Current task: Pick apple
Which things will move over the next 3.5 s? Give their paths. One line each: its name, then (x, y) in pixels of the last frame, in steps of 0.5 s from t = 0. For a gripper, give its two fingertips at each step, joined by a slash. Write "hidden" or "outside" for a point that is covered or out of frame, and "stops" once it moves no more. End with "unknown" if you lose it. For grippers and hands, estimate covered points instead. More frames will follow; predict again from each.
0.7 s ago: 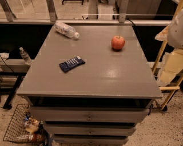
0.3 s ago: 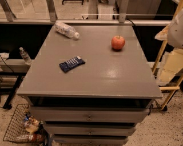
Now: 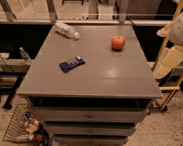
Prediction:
robot gripper: (156, 77)/(157, 34) (147, 68)/(155, 32) (137, 61)/(148, 31) (124, 55)/(138, 30) (115, 52)/(130, 32) (109, 51)/(123, 34) (110, 49)/(119, 37) (111, 49)/(117, 39)

